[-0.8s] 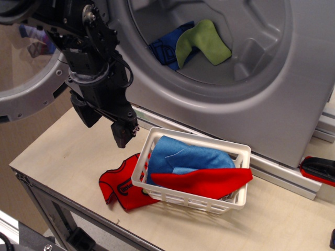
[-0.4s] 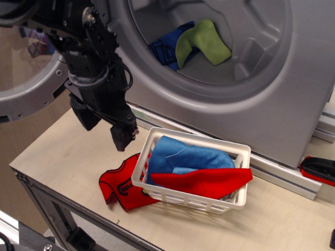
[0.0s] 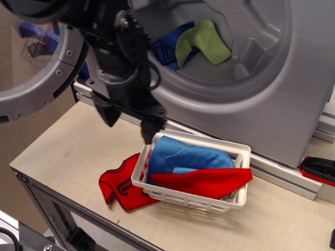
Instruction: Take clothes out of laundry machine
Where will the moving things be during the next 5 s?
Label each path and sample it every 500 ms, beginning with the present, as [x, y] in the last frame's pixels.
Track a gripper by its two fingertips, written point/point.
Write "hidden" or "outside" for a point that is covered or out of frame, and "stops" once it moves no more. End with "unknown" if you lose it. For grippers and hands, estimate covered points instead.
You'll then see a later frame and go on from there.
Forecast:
dark blue patterned cloth: [173, 46] [173, 46] [173, 46] [173, 46] [174, 48] [177, 51] [178, 57] [174, 67] [170, 69] [166, 114] [178, 156]
green cloth: [203, 43] [203, 43] [203, 43] [203, 43] [206, 44] [211, 47] [211, 50] [209, 55] [199, 63] [189, 108] [199, 146]
black robot gripper: [111, 126]/[148, 143] [136, 84]/[173, 101] [149, 52]/[184, 71] [152, 37]/[184, 57] [157, 38]/[186, 56] [167, 43]/[194, 60] [178, 51]/[192, 59] [177, 61]/[183, 63] [172, 63]/[178, 66] [164, 107]/[173, 111] [177, 148]/[187, 151]

